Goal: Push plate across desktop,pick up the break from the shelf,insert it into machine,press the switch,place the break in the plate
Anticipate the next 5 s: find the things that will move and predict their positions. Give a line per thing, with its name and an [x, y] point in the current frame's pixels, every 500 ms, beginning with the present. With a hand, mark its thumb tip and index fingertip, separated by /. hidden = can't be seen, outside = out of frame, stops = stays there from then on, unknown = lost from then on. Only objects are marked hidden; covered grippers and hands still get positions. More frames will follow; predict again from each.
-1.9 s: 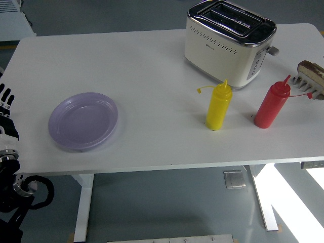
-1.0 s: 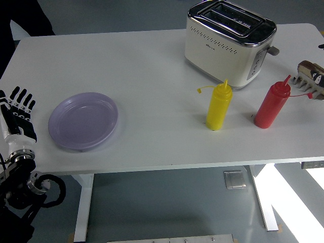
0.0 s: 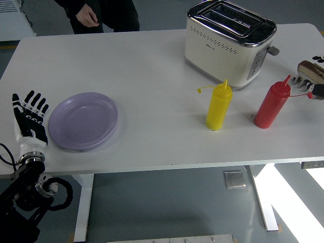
purple plate: [83, 121] [88, 119] [99, 119] [115, 120] [125, 121] [130, 123] [134, 123] [140, 125] [142, 126] stops
slice of bread: [313, 76] [313, 76] [313, 75] [312, 75] [312, 71] [311, 64] [310, 48] [310, 23] [303, 5] [296, 1] [264, 4]
left robot hand: [15, 95]/[32, 92] [28, 95]/[45, 92] [43, 94]/[61, 92] [62, 93]/[79, 91] [73, 92]/[91, 91] [78, 91]/[96, 91] [84, 91]/[101, 90] [89, 91]/[107, 91] [88, 91]/[105, 91] [48, 72]/[66, 69] [8, 63]/[17, 55]
right robot hand: [306, 82]/[313, 58] [309, 78]/[313, 60] [311, 74]/[311, 62] [311, 73]/[311, 61] [314, 67]/[314, 56] [316, 58]/[316, 47] [319, 40]/[320, 29] [322, 16]/[323, 6] [317, 2]/[320, 0] outside [268, 0]/[273, 0]
human hand: [97, 21]/[98, 25] [83, 22]/[81, 25] outside outside outside outside outside outside outside outside outside

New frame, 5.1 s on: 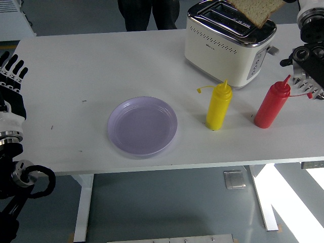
slice of bread: [257, 5] [246, 6] [239, 8] [236, 12] [232, 14] [228, 16] [226, 19] [225, 21] stops
left robot hand: [0, 61]/[7, 53] [0, 89]/[0, 66] [0, 94]/[0, 68] [0, 93]/[0, 67] [0, 92]/[0, 65] [0, 91]/[0, 65] [0, 92]/[0, 66] [0, 94]/[0, 69] [0, 95]/[0, 70] stops
right robot hand: [268, 0]/[273, 0] [258, 0]/[263, 0] [250, 0]/[254, 0] [240, 2]/[243, 0] [233, 4]/[237, 0] [228, 8]/[233, 1] [224, 16]/[231, 4] [216, 18]/[227, 2] [219, 3]/[228, 0] outside [303, 35]/[293, 27]

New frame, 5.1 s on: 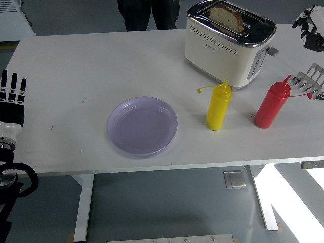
slice of bread: [226, 22] [226, 22] [226, 25] [225, 29] [225, 32] [225, 31] [225, 26] [226, 22] stops
grey toaster lever: [273, 51] [273, 52] [271, 55] [267, 61] [265, 66] [266, 64] [270, 56] [272, 53] stops
left robot hand: [0, 97]/[0, 70] [0, 99]/[0, 72] [0, 99]/[1, 73] [0, 99]/[1, 73] [0, 99]/[1, 72] [0, 99]/[0, 72] [0, 99]/[1, 73] [0, 100]/[1, 74] [0, 100]/[5, 75] [0, 100]/[7, 75] [0, 100]/[8, 75]
right robot hand: [303, 35]/[293, 27] [281, 57]/[270, 52] [281, 59]/[270, 56] [276, 65]/[266, 62] [274, 71]/[264, 67] [274, 68]/[264, 64] [278, 43]/[274, 38] [283, 11]/[286, 6] [251, 3]/[254, 0] [233, 5]/[237, 0] [226, 6]/[230, 0]

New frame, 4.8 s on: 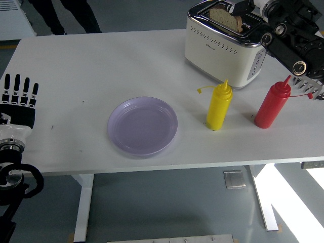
slice of bread: [226, 22] [226, 22] [226, 22] [226, 22] [226, 20] [226, 11] hidden [230, 2] [161, 48] [145, 103] [146, 115]
left robot hand: [0, 100]/[8, 75] [0, 101]/[8, 75] [0, 101]/[8, 76] [0, 102]/[9, 76] [0, 103]/[10, 78] [0, 103]/[8, 77] [0, 102]/[6, 77] [0, 102]/[3, 76] [0, 103]/[1, 78] [0, 106]/[0, 81] [0, 108]/[0, 83]
right robot hand: [228, 9]/[231, 0] [222, 3]/[228, 0] [215, 16]/[225, 3] [221, 23]/[226, 5] [224, 19]/[228, 4] [226, 4]/[229, 0] outside outside [168, 27]/[171, 9] [147, 86]/[151, 70] [148, 99]/[151, 84]

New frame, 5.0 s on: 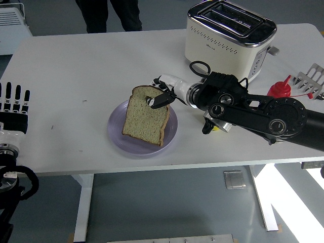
purple plate: [142, 126] [142, 126] [142, 126] [144, 127] [144, 129] [144, 129] [142, 132] [142, 132] [141, 135] stops
slice of bread: [146, 115] [144, 117] [142, 118] [141, 119] [140, 120] [139, 116] [138, 118] [140, 116] [139, 119] [140, 124] [140, 124]
right robot hand: [148, 99]/[151, 84] [146, 101]/[150, 85] [143, 102]/[148, 87] [141, 105]/[145, 90] [138, 107]/[142, 91] [137, 104]/[140, 87] [137, 105]/[140, 88] [141, 102]/[143, 86] [141, 106]/[140, 90] [141, 105]/[140, 90] [133, 68]/[134, 51]

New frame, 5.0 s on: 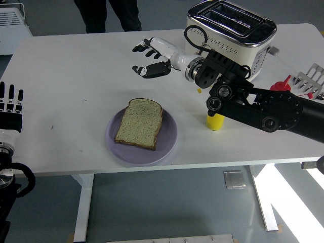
left robot hand: [0, 107]/[0, 82] [0, 106]/[0, 81] [0, 104]/[0, 78] [0, 102]/[0, 77] [0, 105]/[7, 77] [0, 107]/[12, 78] [0, 108]/[15, 78] [0, 105]/[16, 77] [0, 105]/[15, 75] stops
right robot hand: [133, 68]/[134, 51] [208, 16]/[208, 8] [294, 72]/[300, 53] outside [323, 56]/[315, 26] [323, 56]/[318, 26] [323, 60]/[320, 30] outside outside outside outside

